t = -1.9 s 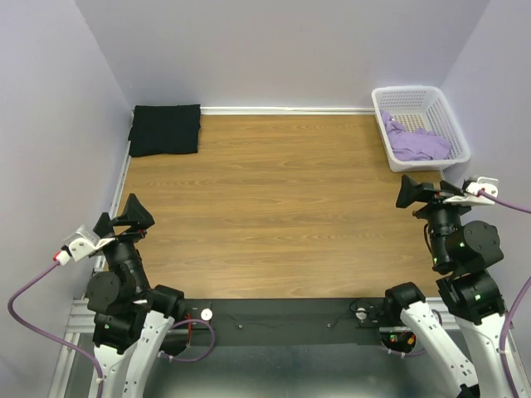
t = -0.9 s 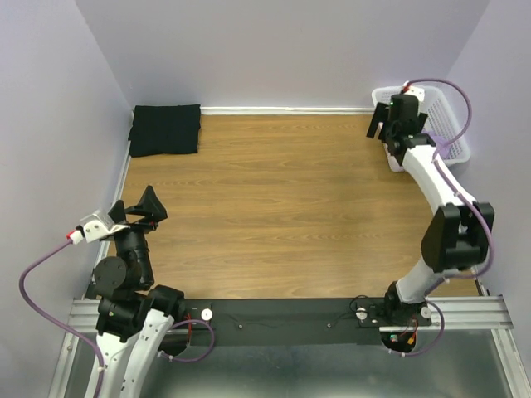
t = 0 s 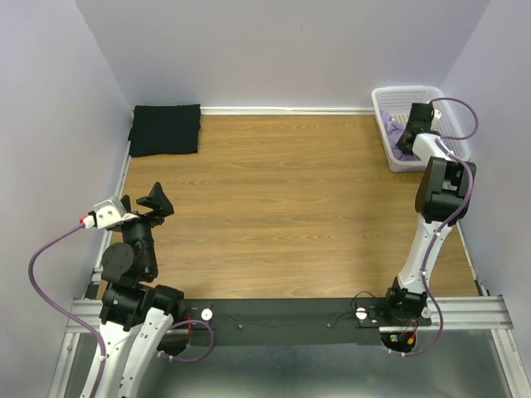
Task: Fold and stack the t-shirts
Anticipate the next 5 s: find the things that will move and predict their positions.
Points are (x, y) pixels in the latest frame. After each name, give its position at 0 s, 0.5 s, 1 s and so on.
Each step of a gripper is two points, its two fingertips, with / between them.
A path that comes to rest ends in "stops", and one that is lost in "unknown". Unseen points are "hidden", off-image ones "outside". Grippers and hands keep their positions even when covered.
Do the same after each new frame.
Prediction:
purple t-shirt: (413, 141) (380, 100) (313, 141) (264, 182) (264, 182) (264, 182) (264, 182) (264, 182) (264, 182) (265, 182) (260, 185)
robot's left gripper: (128, 194)/(157, 182) (128, 194)/(156, 182) (128, 194)/(156, 182) (175, 183)/(201, 180) (240, 177)/(263, 180) (277, 167)/(293, 174) (278, 168)/(291, 175) (279, 171)/(291, 177) (271, 165)/(281, 170) (278, 167)/(278, 167) (231, 141)/(231, 141)
robot's right gripper: (406, 149)/(406, 149) (396, 71)/(396, 71) (302, 102)/(315, 97) (298, 185)/(318, 182) (311, 193)/(332, 191) (322, 204)/(343, 204) (322, 208)/(343, 209) (321, 209)/(342, 210) (320, 210)/(341, 211) (319, 211)/(340, 211) (309, 192)/(329, 192)

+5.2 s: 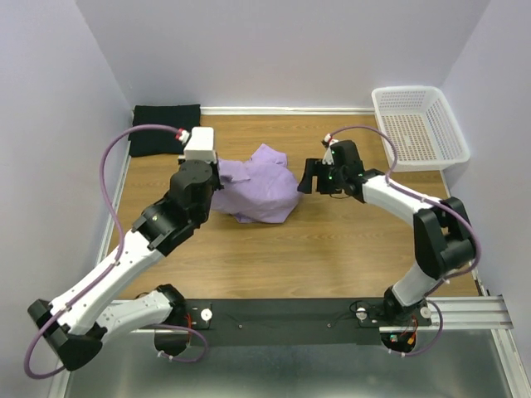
purple t-shirt: (256, 187) (246, 190) (238, 197) (261, 113) (272, 176) (271, 181) (270, 183) (270, 189) (274, 192) stops
robot's left gripper: (210, 159)/(210, 159) (191, 185)/(191, 185) (201, 182)/(201, 182) (175, 82)/(175, 82) (201, 179)/(201, 179) (196, 190)/(196, 190) (190, 190)/(190, 190) (183, 189)/(183, 189) stops
robot's right gripper: (298, 188)/(317, 188) (281, 190)/(297, 190) (275, 189)/(275, 189) (311, 111)/(312, 110) (315, 202)/(331, 200) (299, 172)/(314, 172) (313, 165)/(326, 166) (327, 195)/(341, 196) (328, 160)/(342, 160) stops

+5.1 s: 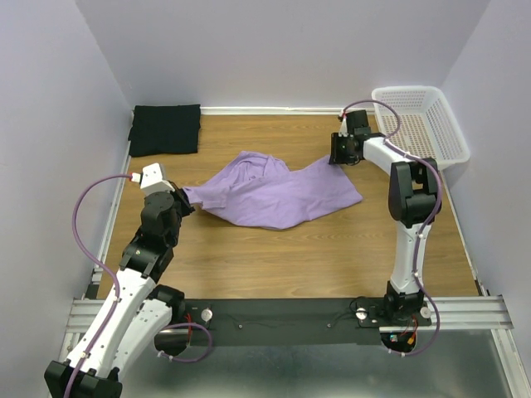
purple t-shirt: (274, 192) (274, 192) (274, 192) (274, 192) (272, 175) (237, 159) (278, 196) (259, 148) (248, 146) (265, 198) (281, 229)
robot's left gripper: (183, 189)/(183, 189) (183, 189)/(183, 189) (183, 189)/(183, 189) (182, 189)/(182, 189) (163, 151)/(163, 151) (50, 127)/(50, 127) (130, 96)/(130, 96) (157, 68)/(157, 68) (72, 107)/(72, 107) (80, 98)/(80, 98) (204, 131)/(204, 131)
robot's right gripper: (330, 163)/(337, 163) (333, 163)/(334, 163) (338, 156)/(338, 156) (341, 175)/(341, 175) (375, 132)/(375, 132) (446, 108)/(446, 108) (420, 103)/(420, 103) (400, 103)/(400, 103) (465, 106)/(465, 106) (466, 105)/(466, 105) (378, 148)/(378, 148)

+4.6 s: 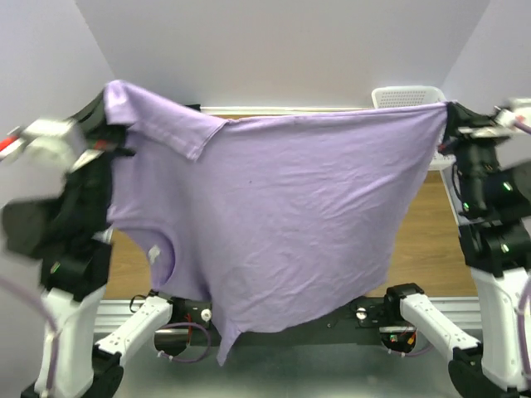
purple t-shirt: (270, 209) (284, 234) (286, 224) (288, 214) (289, 217) (290, 217) (299, 215) (305, 214) stops
robot's left gripper: (115, 81)/(115, 81) (205, 138)/(205, 138) (206, 135)/(206, 135) (207, 131)/(207, 131) (191, 127)/(212, 122) (181, 205)/(194, 198) (182, 208)/(194, 202) (201, 177)/(213, 172) (209, 178)/(217, 175) (229, 169)/(230, 169) (229, 182)/(245, 182)
robot's right gripper: (451, 101)/(451, 101) (373, 152)/(373, 152) (368, 151)/(368, 151) (375, 138)/(375, 138) (366, 140)/(380, 140) (303, 187)/(314, 186) (315, 204)/(322, 205) (324, 201)/(331, 203) stops

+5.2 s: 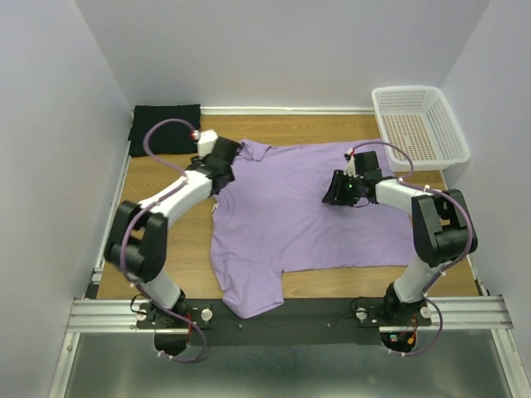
robot's left gripper: (208, 181)/(223, 177) (206, 207)/(220, 201) (216, 206)/(216, 206) (194, 207)/(210, 203) (195, 207)/(209, 200) (202, 176)/(212, 172) (206, 175)/(208, 174) (225, 165)/(225, 165) (238, 178)/(248, 181) (212, 163)/(234, 160) (224, 162)/(238, 159)

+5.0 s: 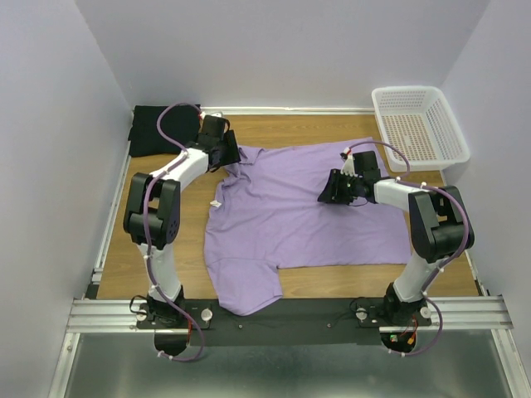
robot's left gripper: (222, 162)/(238, 158) (234, 158)/(238, 157) (220, 145)/(220, 145) (204, 141)/(204, 141) (184, 150)/(203, 145) (191, 228)/(211, 220) (207, 227)/(208, 226) (190, 224)/(208, 216) (195, 220)/(212, 213) (203, 205)/(215, 202) (208, 201)/(218, 199)
robot's right gripper: (319, 201)/(326, 202) (318, 201)/(325, 202) (318, 201)/(325, 202) (318, 200)/(325, 202) (318, 204)/(326, 205) (305, 214)/(314, 213) (306, 215)/(315, 214) (306, 216)/(316, 215) (290, 226)/(298, 223) (246, 270)/(250, 263) (247, 285)/(249, 278)

